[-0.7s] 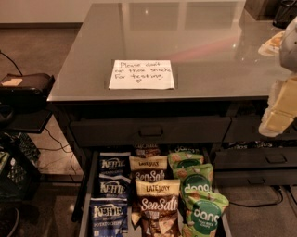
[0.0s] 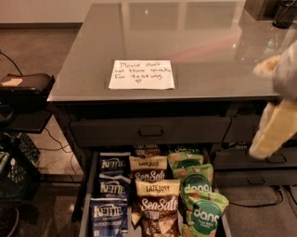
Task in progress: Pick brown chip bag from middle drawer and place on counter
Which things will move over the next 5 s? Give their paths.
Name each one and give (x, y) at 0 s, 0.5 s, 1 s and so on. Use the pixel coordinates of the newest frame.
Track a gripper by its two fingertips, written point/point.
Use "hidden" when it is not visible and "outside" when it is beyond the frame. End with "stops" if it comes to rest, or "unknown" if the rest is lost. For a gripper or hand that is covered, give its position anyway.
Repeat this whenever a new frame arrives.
robot gripper with tan fingers: (254, 71)/(255, 155) (238, 110)/(237, 188) (230, 128)/(230, 203) (222, 139)/(224, 211) (206, 158)/(207, 225) (195, 171)/(196, 234) (195, 174)/(195, 235) (187, 176)/(187, 235) (176, 177)/(177, 235) (166, 176)/(169, 235) (162, 174)/(165, 234)

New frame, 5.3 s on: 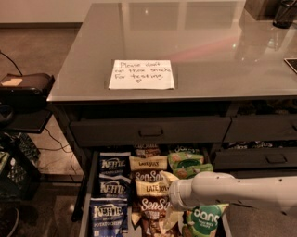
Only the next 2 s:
robot gripper with tan fingers: (161, 172)/(163, 232) (161, 173)/(165, 229) (161, 179)/(165, 221) (161, 187)/(164, 214) (161, 193)/(163, 208)

